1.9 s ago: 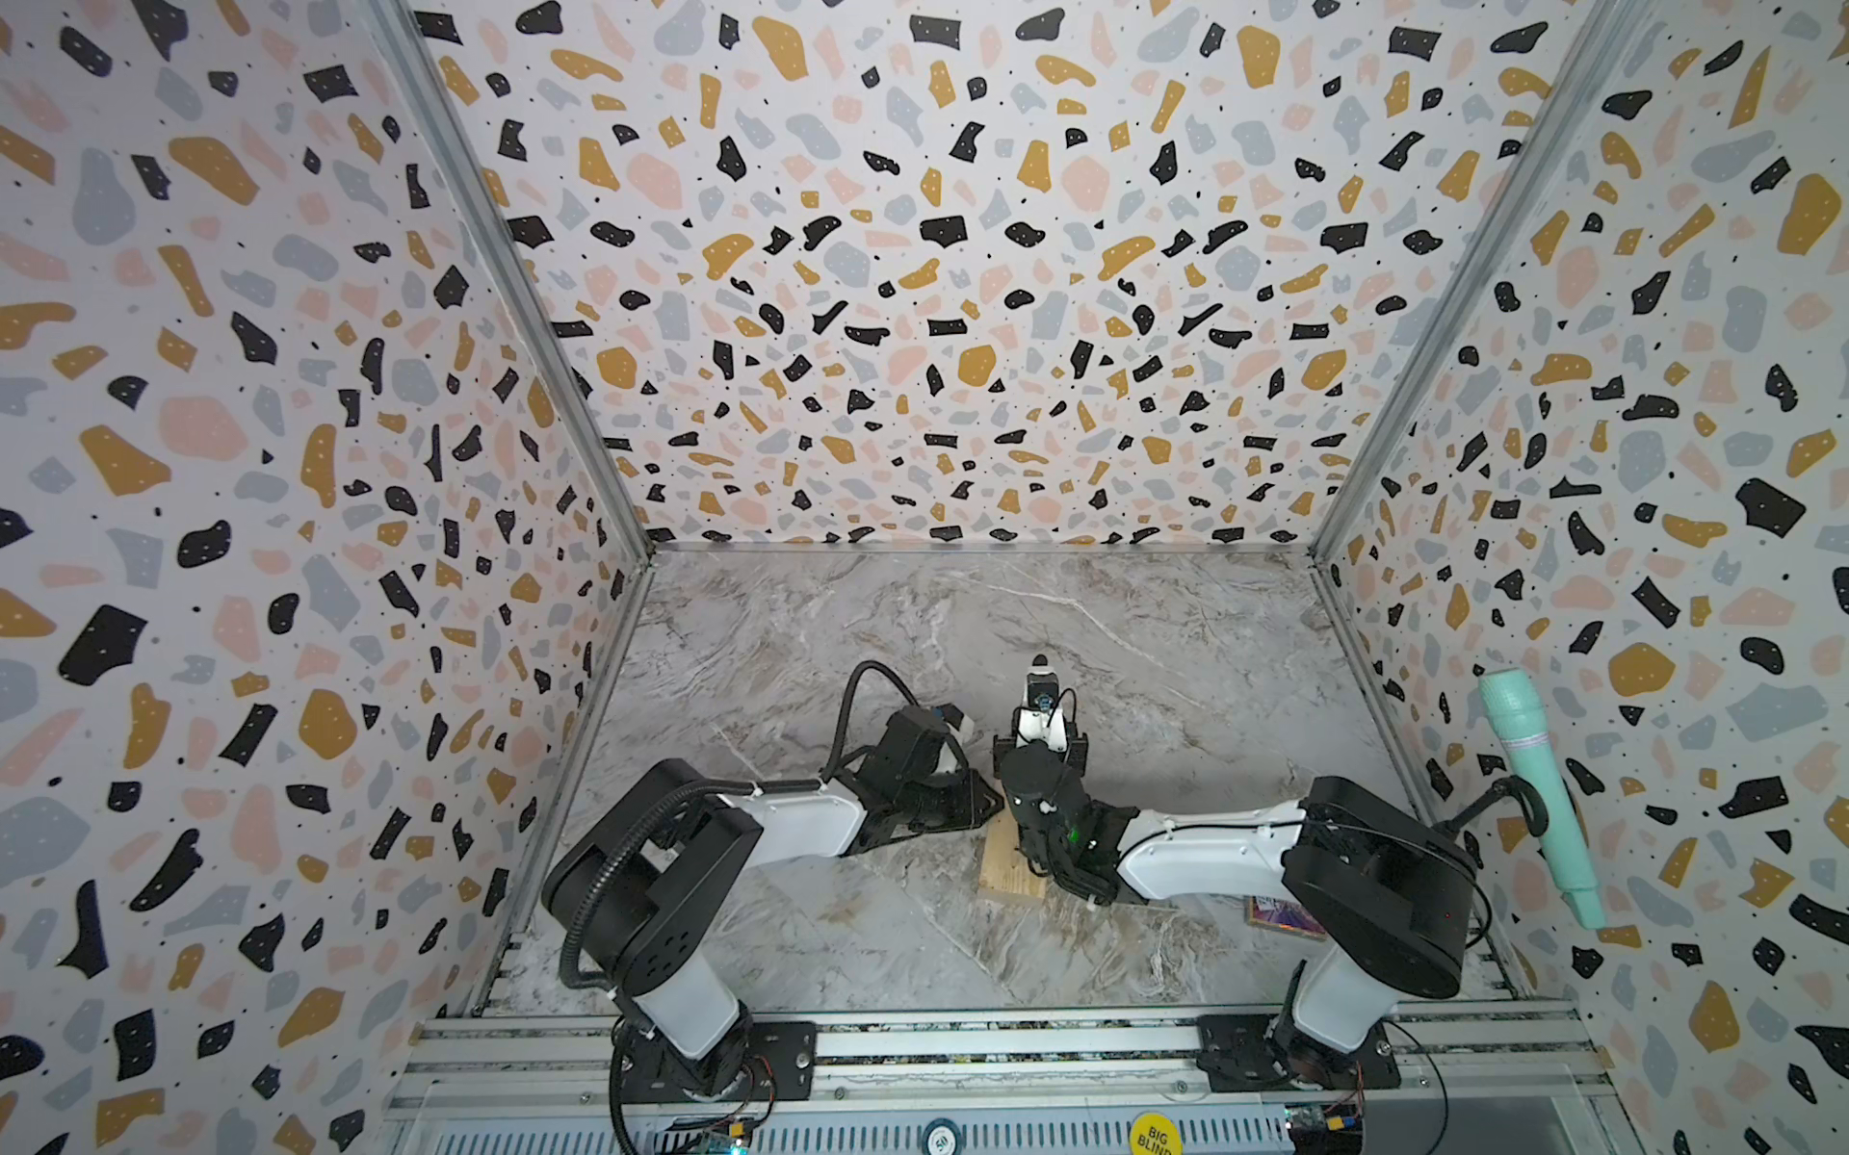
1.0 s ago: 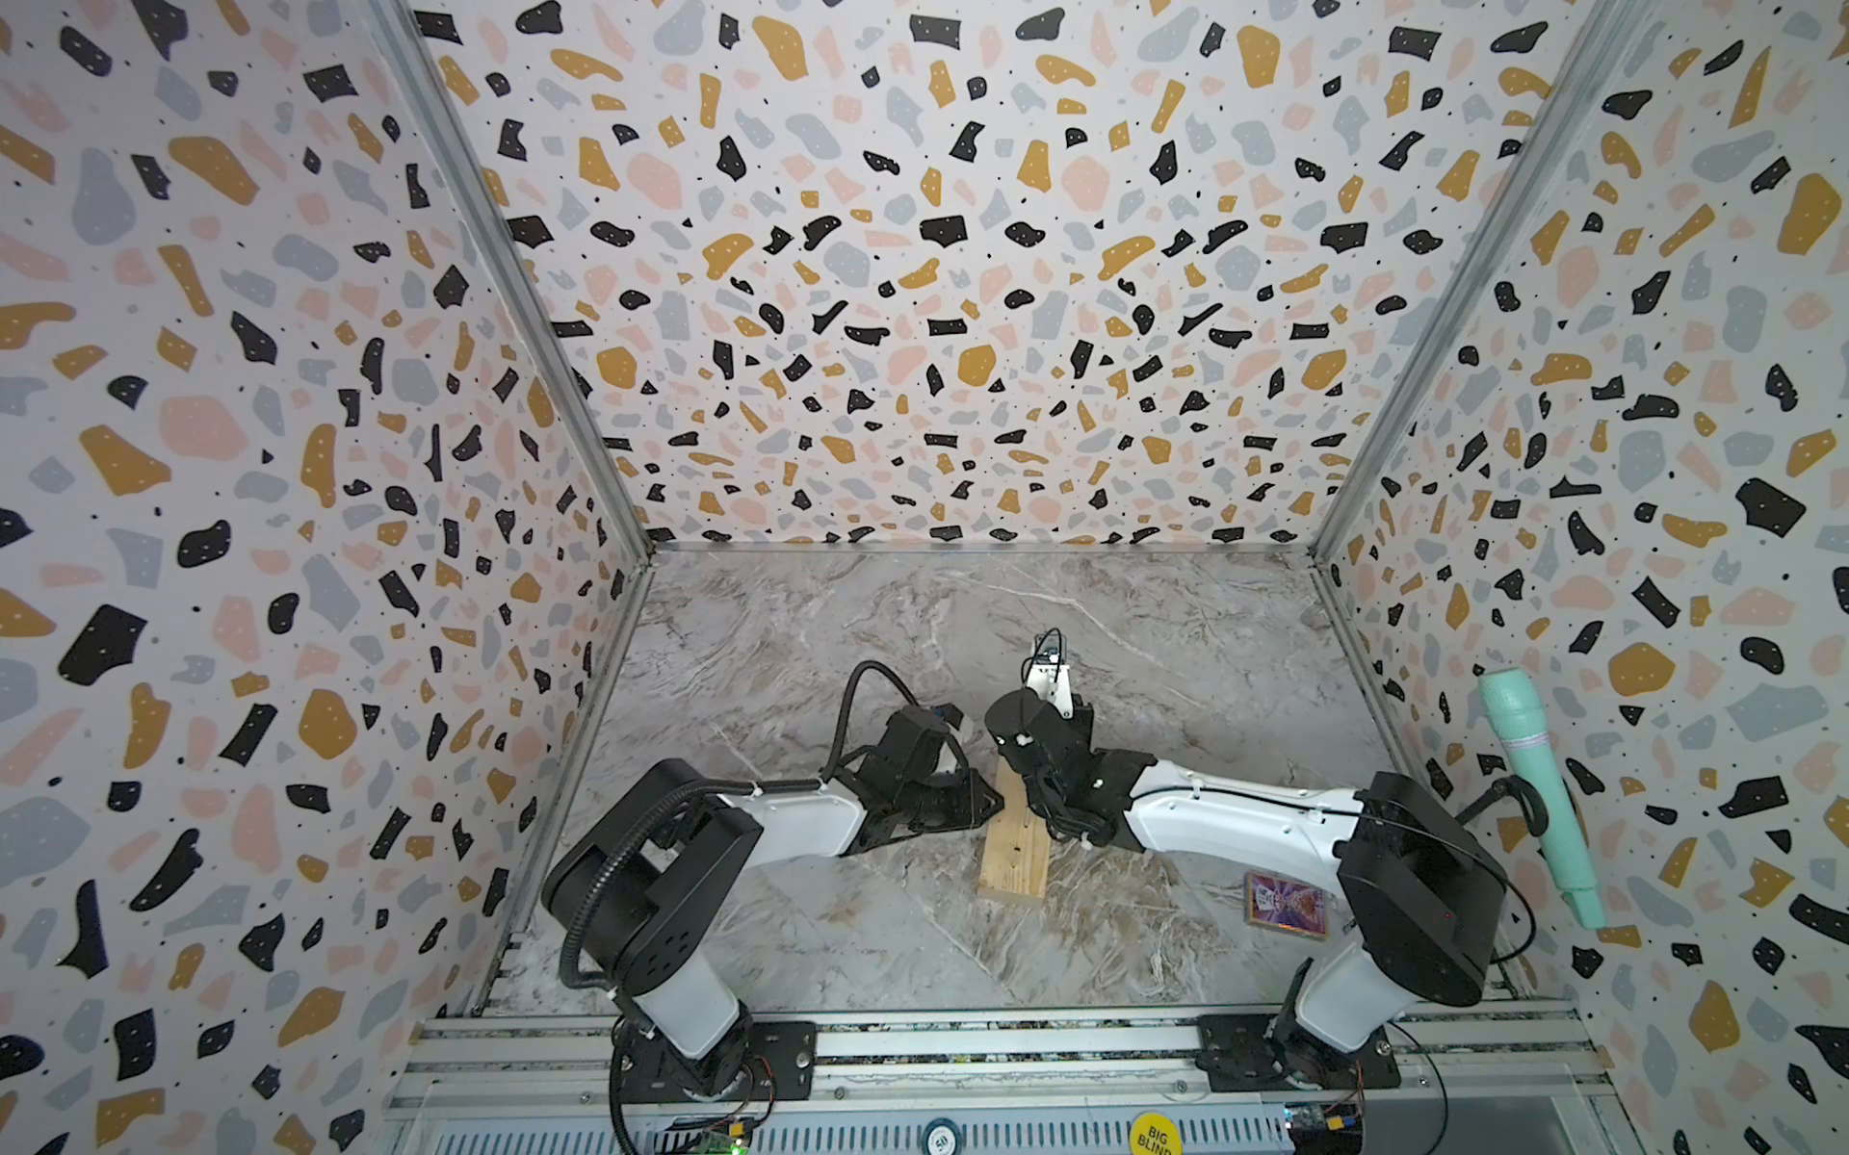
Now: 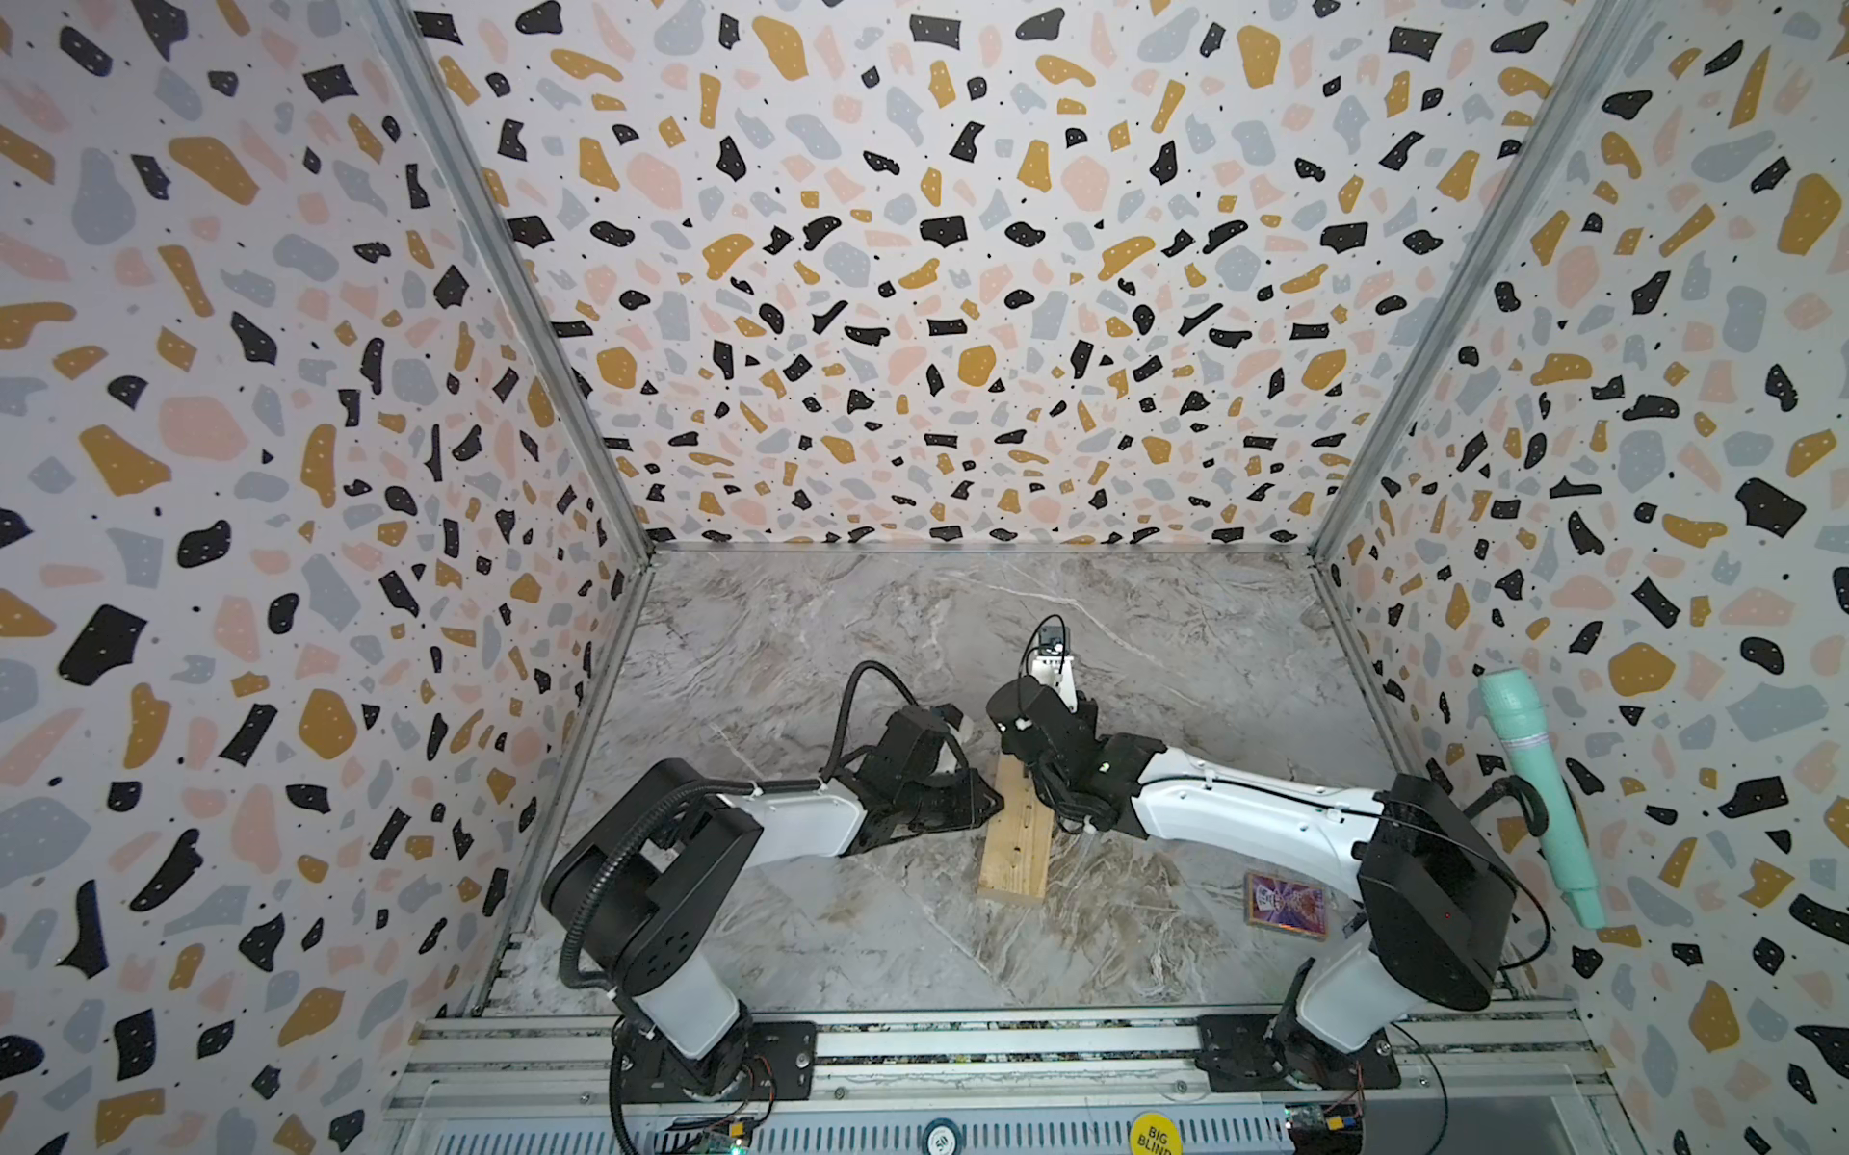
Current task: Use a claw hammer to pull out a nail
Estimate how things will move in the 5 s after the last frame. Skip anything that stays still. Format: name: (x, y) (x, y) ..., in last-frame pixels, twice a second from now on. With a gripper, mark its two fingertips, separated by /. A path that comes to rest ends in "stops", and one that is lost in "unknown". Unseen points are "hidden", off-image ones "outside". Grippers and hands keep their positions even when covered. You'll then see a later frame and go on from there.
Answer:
claw hammer: hidden hidden (1031, 737) (1031, 728) (1032, 715) (1035, 703) (1037, 698) (1037, 694) (1068, 675) (1139, 664) (1177, 677)
robot's left gripper: (990, 808)/(1001, 807) (990, 808)/(1001, 806) (991, 808)/(1002, 806) (991, 808)/(1002, 807) (992, 808)/(1004, 807) (993, 808)/(1004, 807) (992, 808)/(1003, 807) (991, 807)/(1003, 806) (961, 781)/(981, 782) (972, 720)/(1007, 727) (1020, 696)/(1056, 712)
robot's right gripper: (1029, 689)/(1041, 689) (1025, 691)/(1038, 691) (1025, 685)/(1037, 684) (1025, 686)/(1037, 685) (1032, 677)/(1044, 677) (1031, 665)/(1043, 665) (1031, 659)/(1043, 659) (1031, 657)/(1042, 656) (1049, 619)/(1061, 618) (1145, 626)/(1158, 627) (1187, 629)/(1199, 632)

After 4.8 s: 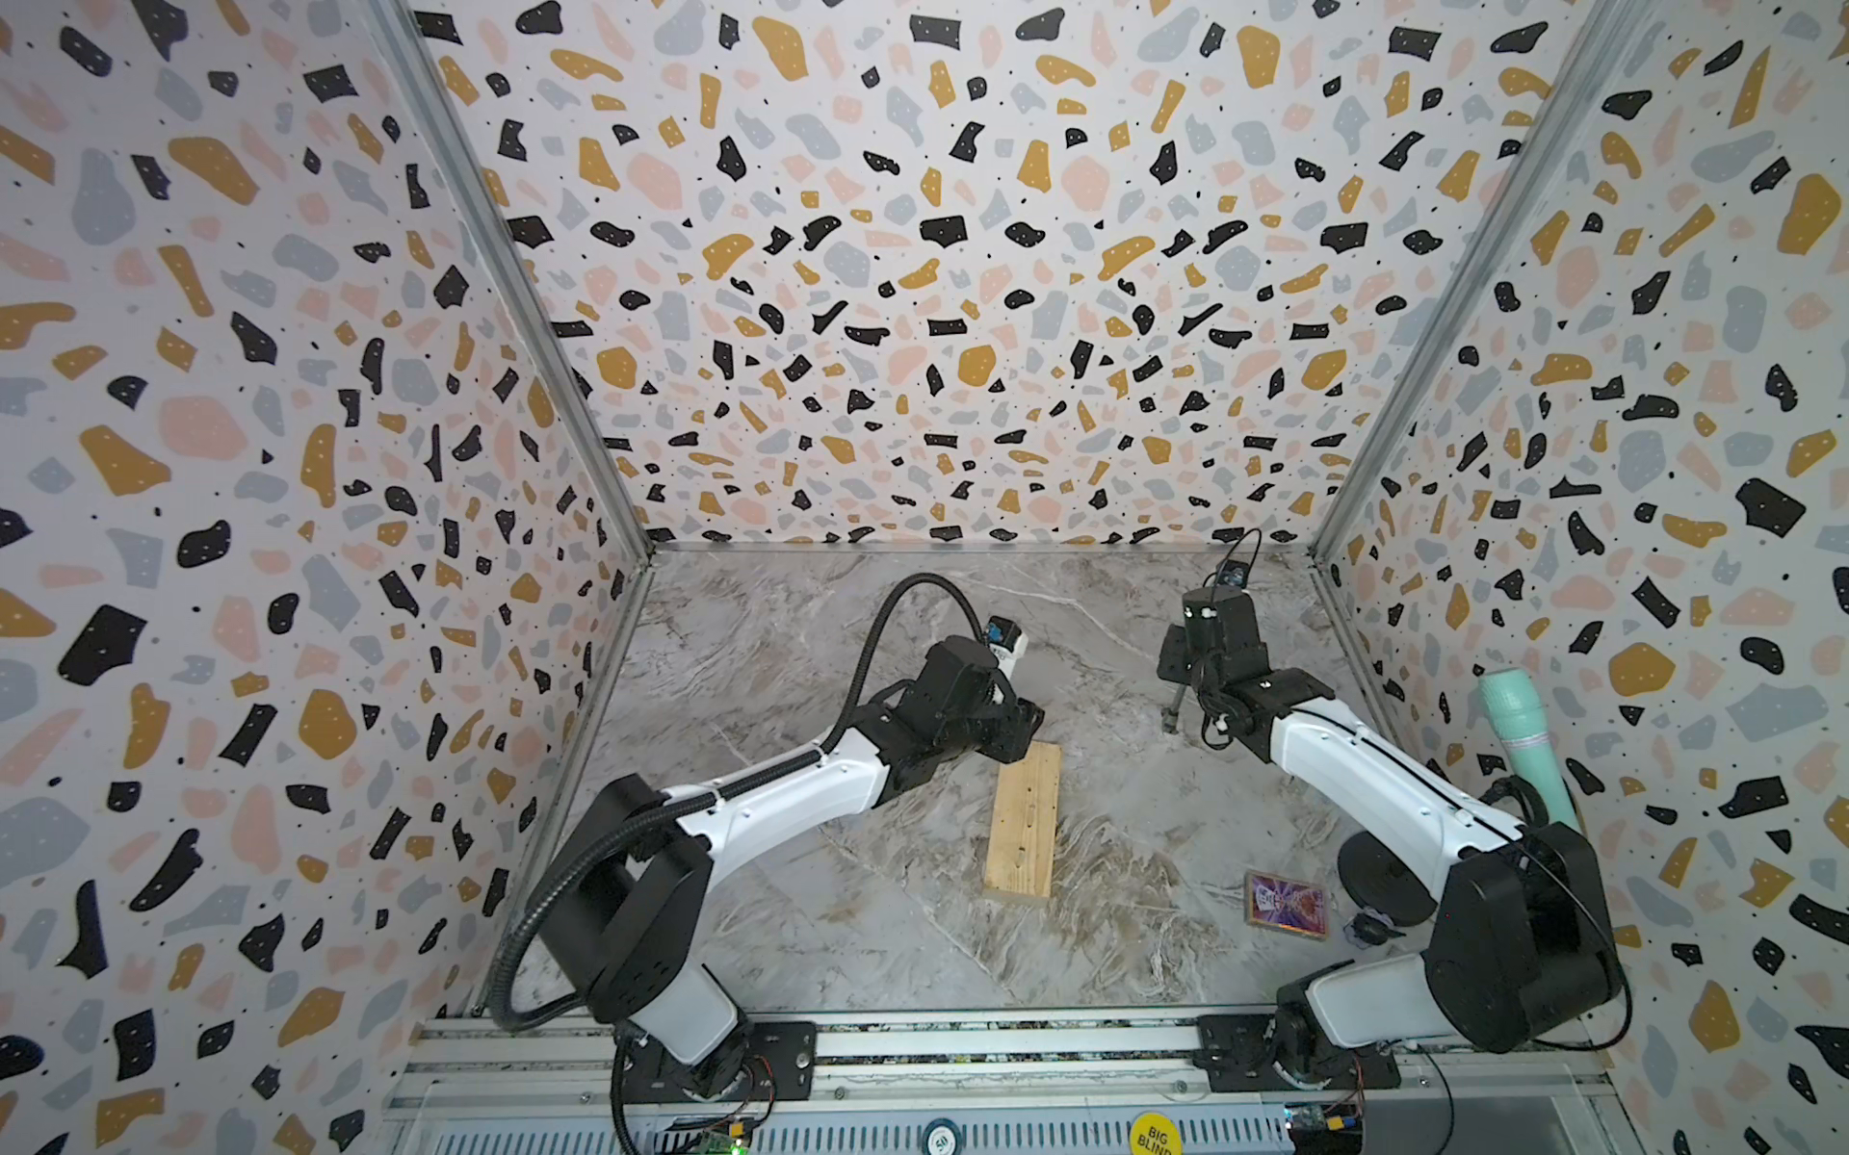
robot's left gripper: (1007, 703)/(1043, 717) (1047, 684)/(1082, 700) (1056, 677)/(1091, 688) (1055, 686)/(1089, 694) (1057, 686)/(1083, 690) (1060, 682)/(1066, 683) (1067, 683)/(1067, 683) (1054, 648)/(1054, 648) (958, 742)/(958, 742) (917, 853)/(917, 853) (916, 875)/(916, 875)

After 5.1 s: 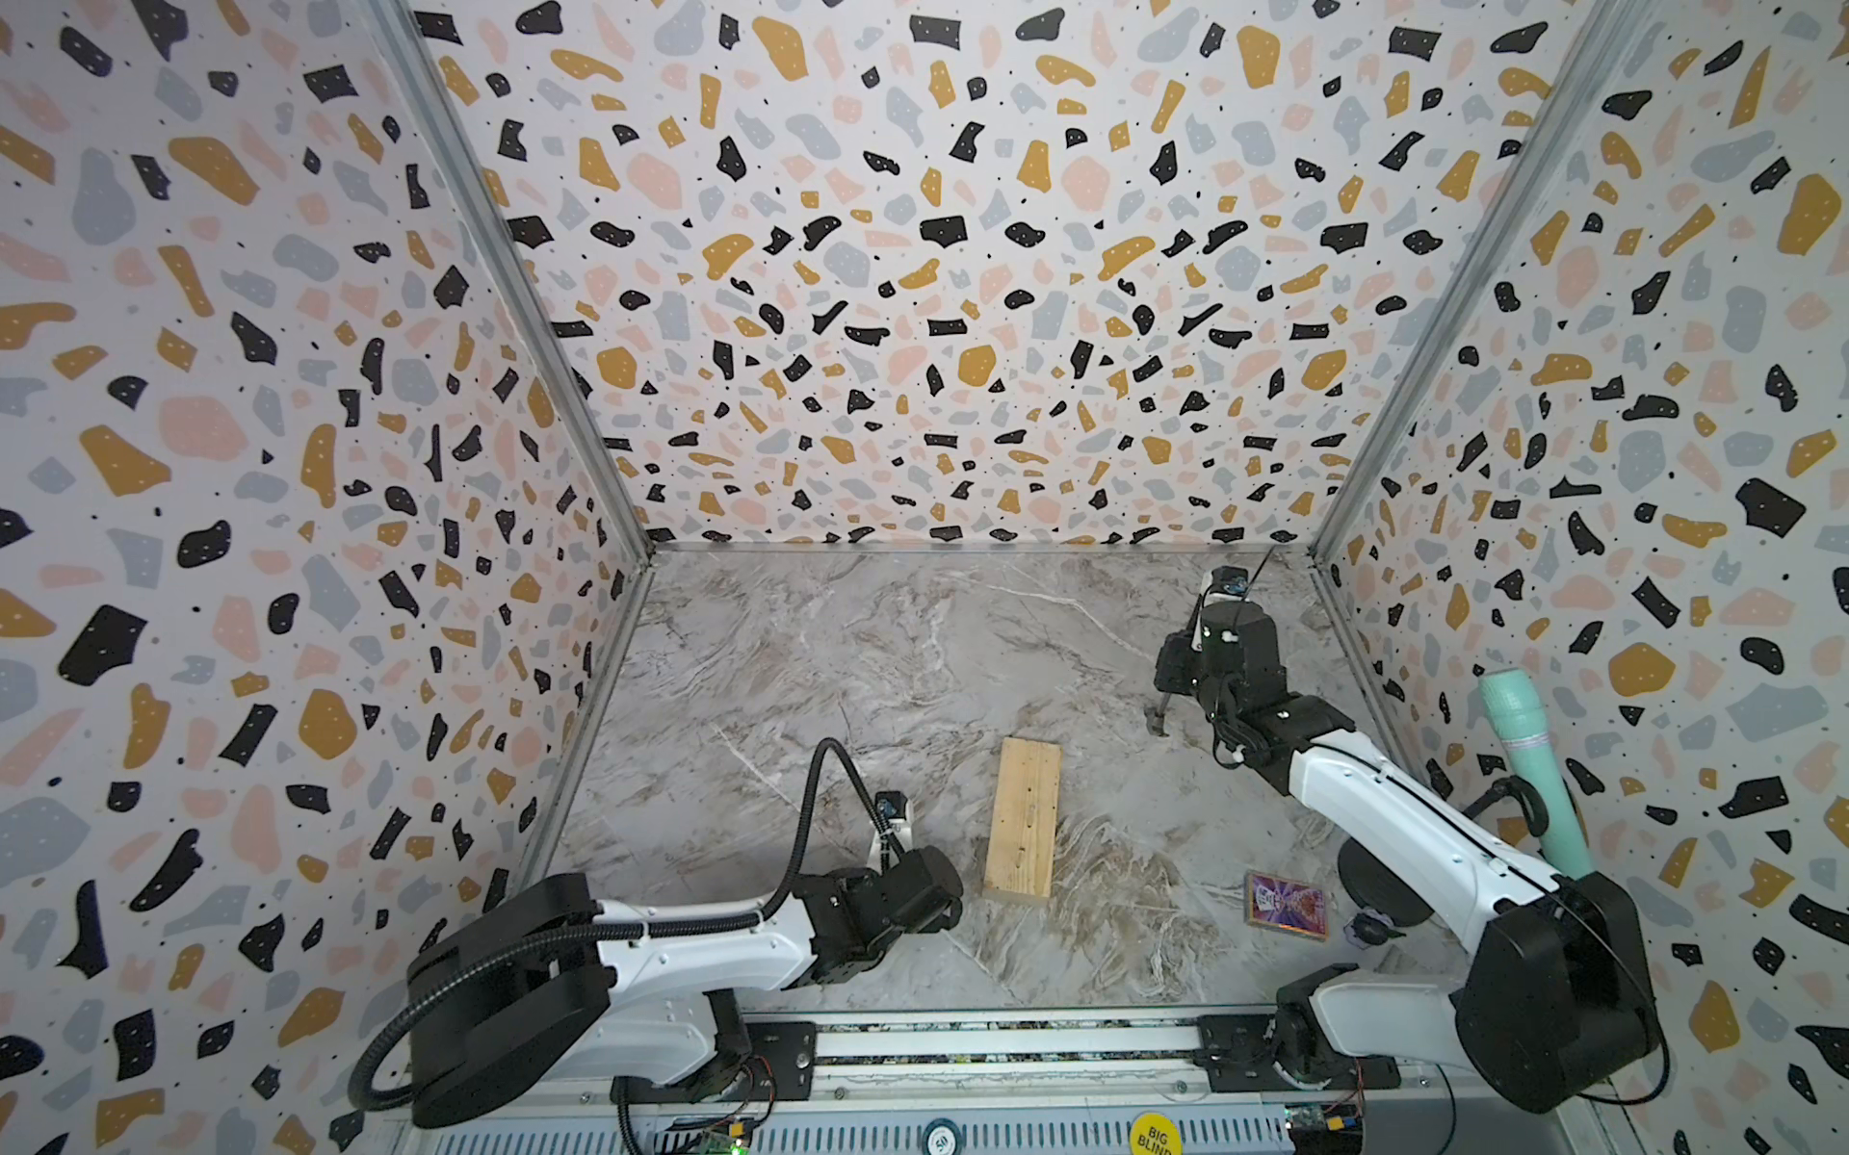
claw hammer: (1173, 684) (1138, 693) (1099, 732) (1060, 771) (1037, 794) hidden hidden hidden hidden hidden hidden
robot's left gripper: (917, 874)/(917, 874) (942, 815)/(993, 828) (968, 813)/(1016, 832) (967, 831)/(1008, 844) (969, 831)/(1010, 844) (973, 829)/(1012, 841) (974, 827)/(1014, 839) (975, 826)/(1015, 838) (981, 822)/(1018, 834) stops
robot's right gripper: (1173, 637)/(1185, 639) (1136, 642)/(1148, 643) (1065, 659)/(1078, 658) (1052, 690)/(1065, 690) (1041, 713)/(1054, 713) (1042, 729)/(1055, 730) (1041, 742)/(1054, 743) (1038, 739)/(1051, 740) (1038, 718)/(1051, 719) (1040, 714)/(1053, 715) (1039, 729)/(1052, 730)

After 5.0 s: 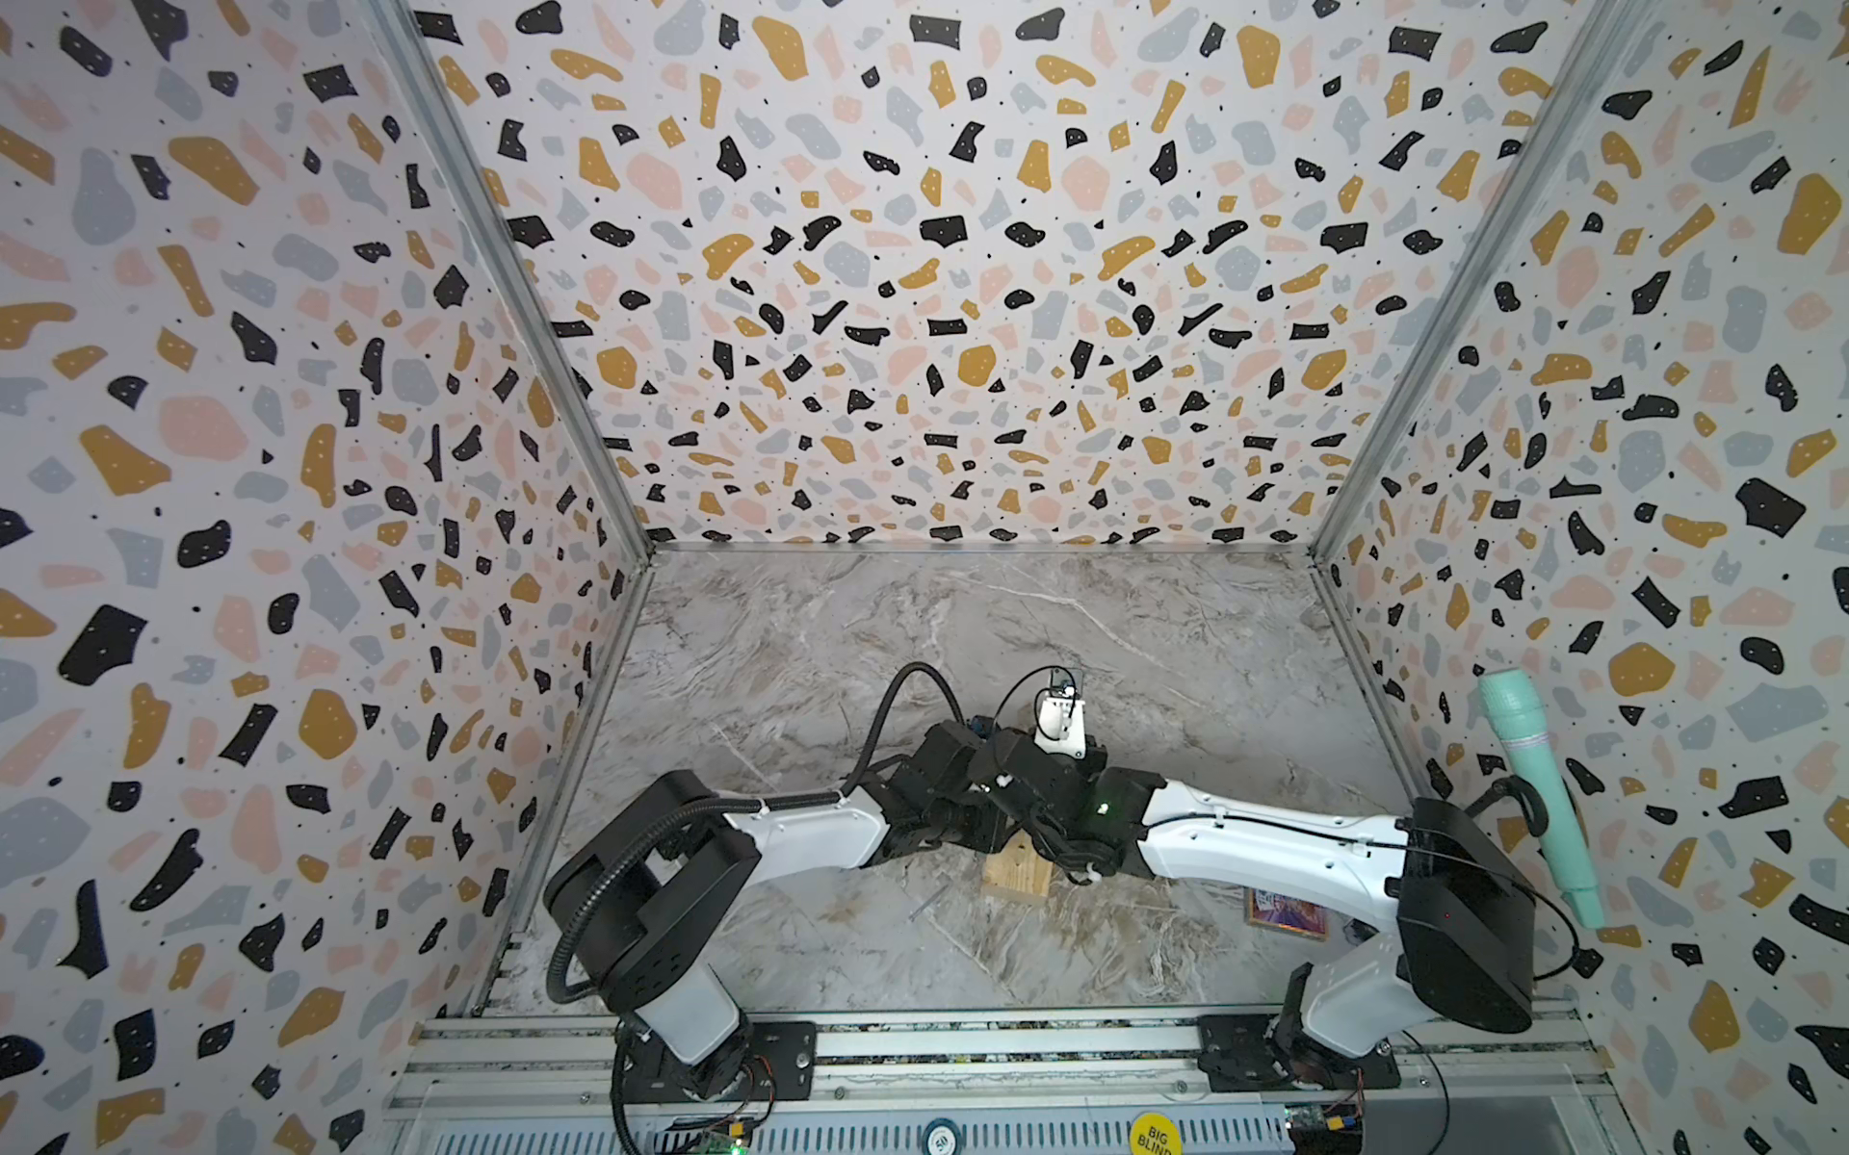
claw hammer: hidden hidden hidden (1043, 759) (1045, 751) (1048, 742) (1050, 734) (1044, 722) (1029, 705) (1017, 689) (1020, 681)
robot's left gripper: (992, 819)/(1016, 825) (997, 816)/(1017, 821) (1000, 812)/(1016, 816) (1002, 810)/(1017, 814) (1002, 809)/(1016, 813) (1003, 809)/(1016, 813) (1003, 809)/(1016, 813) (986, 802)/(1012, 810) (965, 777)/(1004, 792) (985, 757)/(1020, 775) (995, 750)/(1024, 768)
robot's right gripper: (1039, 728)/(1052, 729) (1044, 735)/(1057, 736) (1044, 724)/(1057, 725) (1050, 716)/(1062, 717) (1052, 711)/(1064, 712) (1048, 703)/(1060, 703) (1048, 695)/(1061, 695) (1047, 692)/(1059, 693) (1034, 677)/(1046, 678) (1015, 653)/(1027, 653) (1011, 641)/(1023, 640)

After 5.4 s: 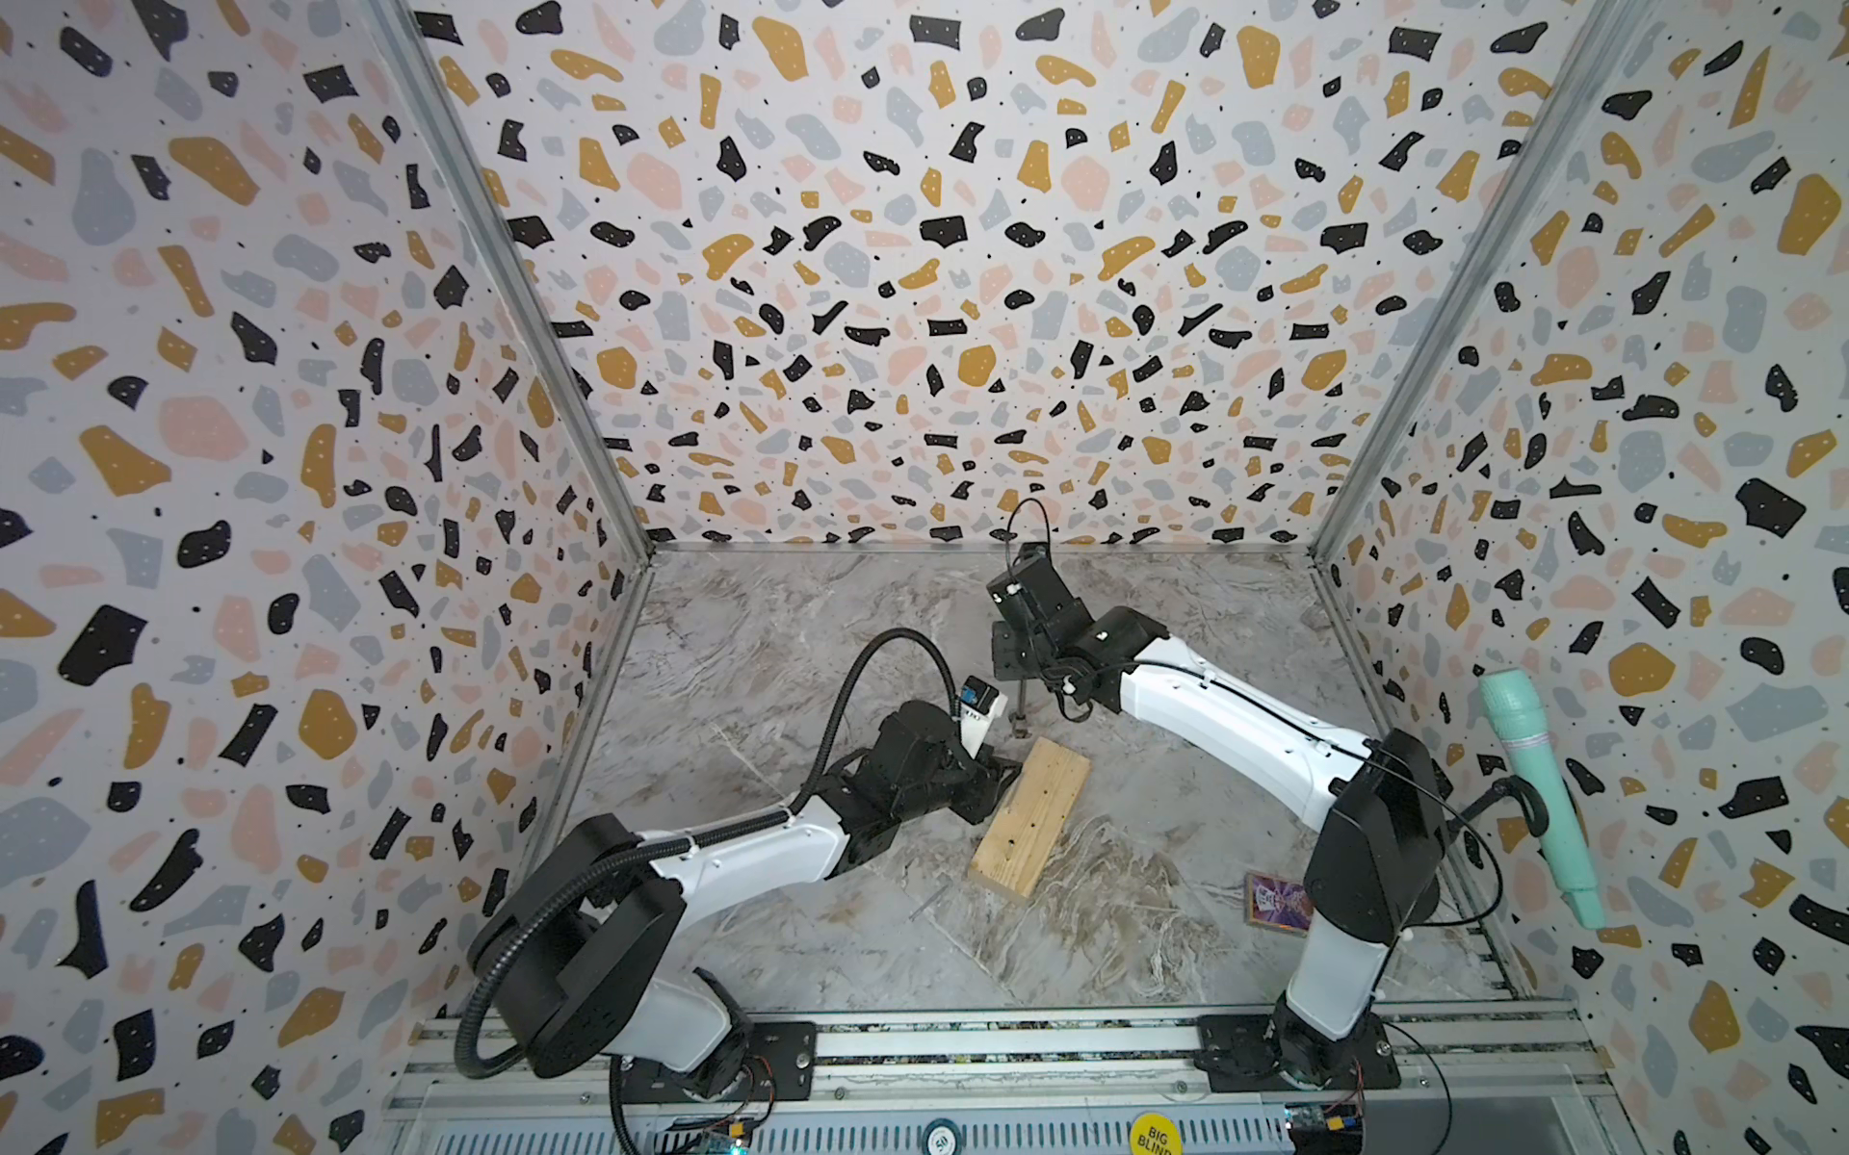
claw hammer: (1020, 679) (1075, 662) (1091, 668) (1097, 681) (1101, 687) (1101, 688) (1100, 703) (1092, 754) (1078, 783) (1066, 754) (1050, 768)
robot's left gripper: (992, 751)/(1018, 767) (996, 777)/(1017, 788) (988, 764)/(1007, 773) (964, 736)/(989, 748) (972, 724)/(996, 733) (975, 713)/(997, 721) (989, 698)/(1013, 705) (990, 774)/(1014, 782) (1002, 808)/(1027, 817) stops
robot's right gripper: (1014, 639)/(1026, 638) (1074, 615)/(1087, 616) (1102, 631)/(1115, 632) (1100, 639)/(1112, 640) (1104, 644)/(1116, 645) (1105, 646)/(1117, 648) (1101, 654)/(1113, 656) (1110, 712)/(1122, 714) (1086, 744)/(1098, 746) (1075, 692)/(1087, 693) (1047, 687)/(1060, 686)

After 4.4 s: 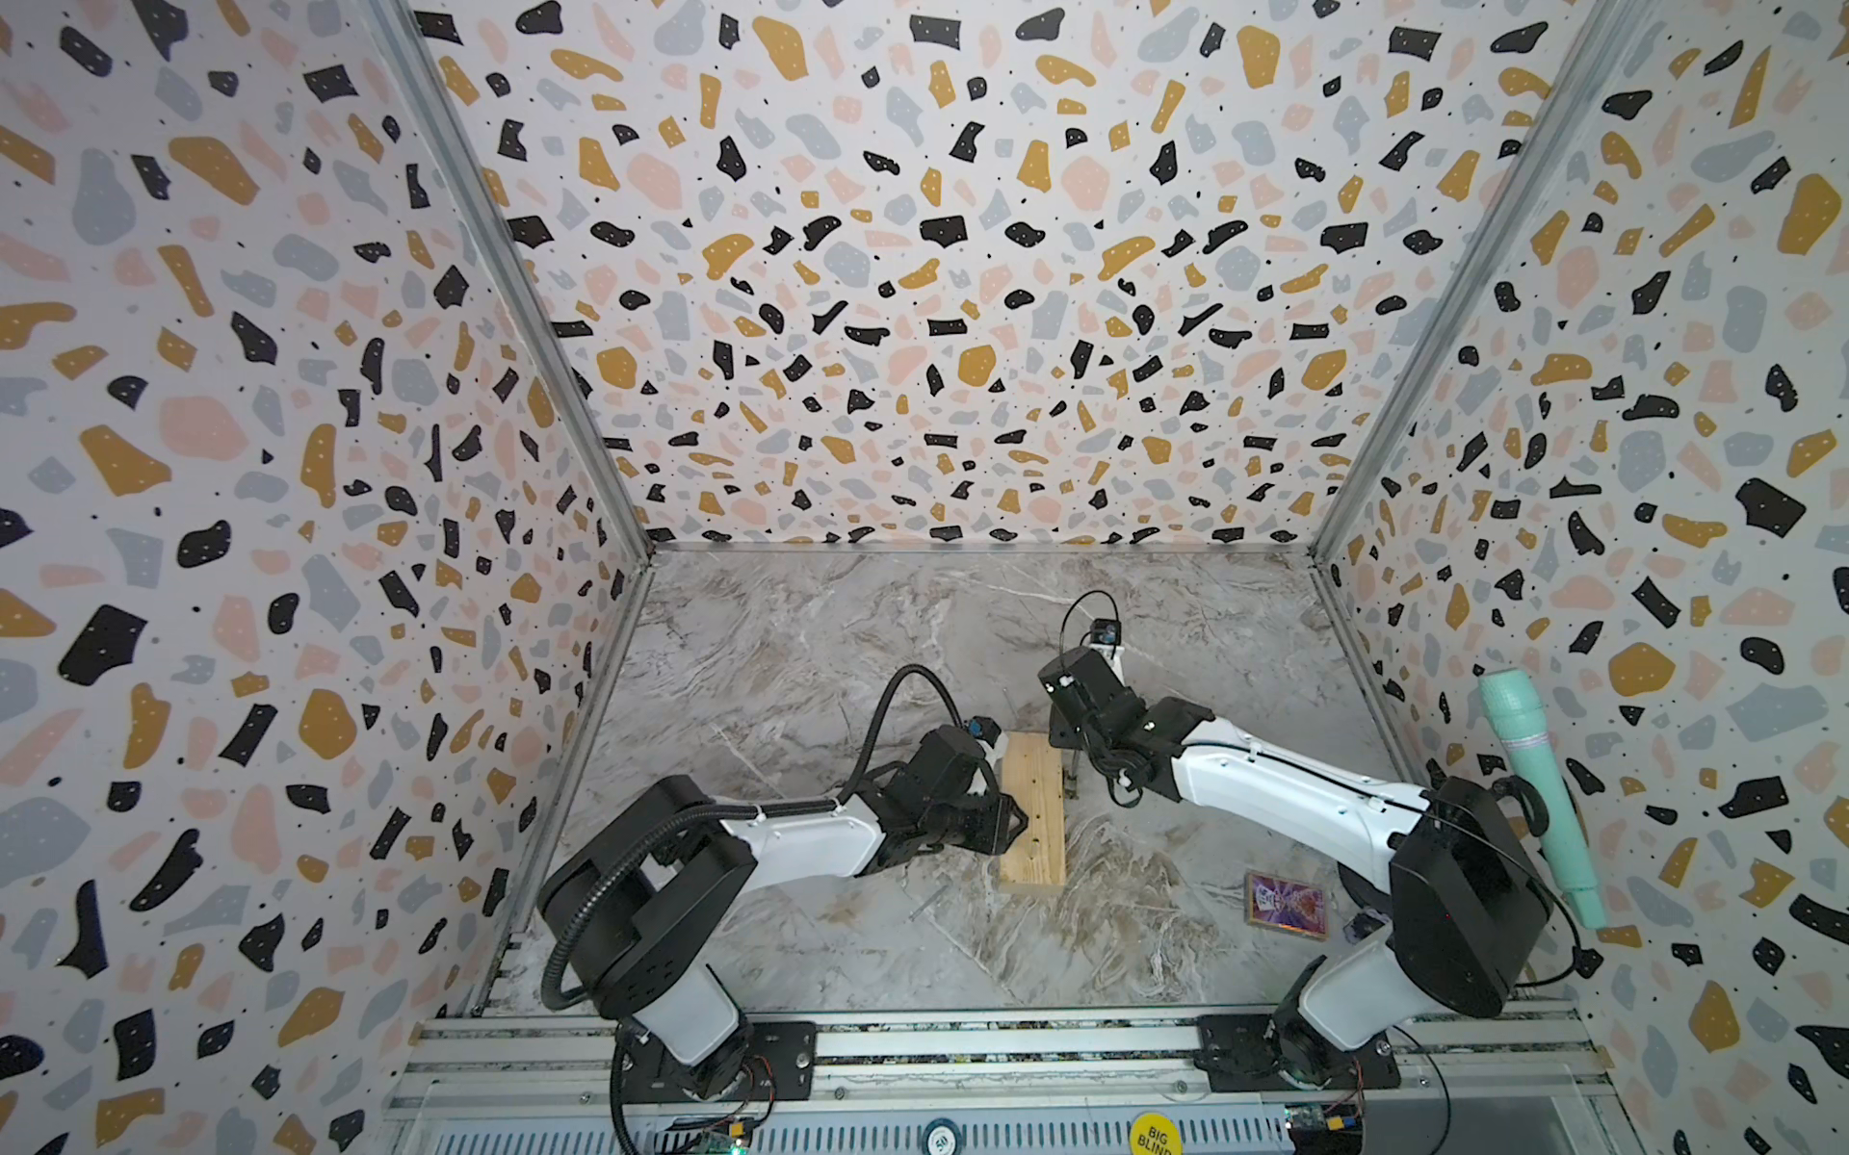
claw hammer: (1069, 751) (1053, 765) (1040, 777) hidden hidden hidden hidden hidden hidden hidden hidden
robot's left gripper: (1001, 818)/(1027, 824) (994, 805)/(1023, 811) (990, 841)/(1017, 846) (1003, 857)/(1021, 861) (1011, 851)/(1025, 854) stops
robot's right gripper: (1075, 703)/(1087, 704) (1057, 683)/(1070, 683) (1032, 732)/(1045, 730) (1037, 750)/(1050, 748) (1052, 731)/(1065, 730) (1046, 746)/(1059, 745) (1050, 751)/(1063, 752) stops

